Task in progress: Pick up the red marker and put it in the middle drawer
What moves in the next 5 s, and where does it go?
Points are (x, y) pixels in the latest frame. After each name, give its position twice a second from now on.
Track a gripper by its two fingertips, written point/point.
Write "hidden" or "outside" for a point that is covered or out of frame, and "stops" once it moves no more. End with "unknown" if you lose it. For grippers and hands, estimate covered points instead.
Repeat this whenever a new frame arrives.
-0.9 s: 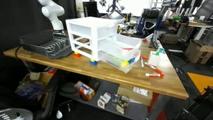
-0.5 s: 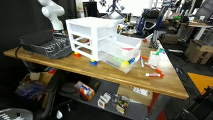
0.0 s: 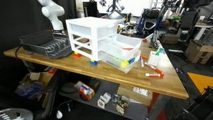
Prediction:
gripper: (187, 34)/(183, 39) (183, 41)/(181, 46) (177, 46)/(177, 53) (167, 58)/(171, 67) (165, 63)/(168, 71) (164, 63)/(167, 72) (158, 67)/(160, 75) (153, 69)/(154, 77) (154, 72)/(155, 80) (153, 73)/(154, 78) (154, 76)/(154, 77)

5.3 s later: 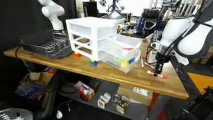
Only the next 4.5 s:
red and white marker: (157, 75) (160, 66) (153, 42) (140, 30) (132, 35) (128, 42) (127, 42) stops
gripper: (155, 74)/(155, 76) (159, 67)/(158, 69) (151, 39)/(150, 41) (137, 26)/(136, 28) (126, 34)/(126, 36) (126, 40)/(126, 42) (120, 39)/(119, 43) (116, 31)/(115, 39) (128, 27)/(126, 35) (134, 28)/(132, 37)

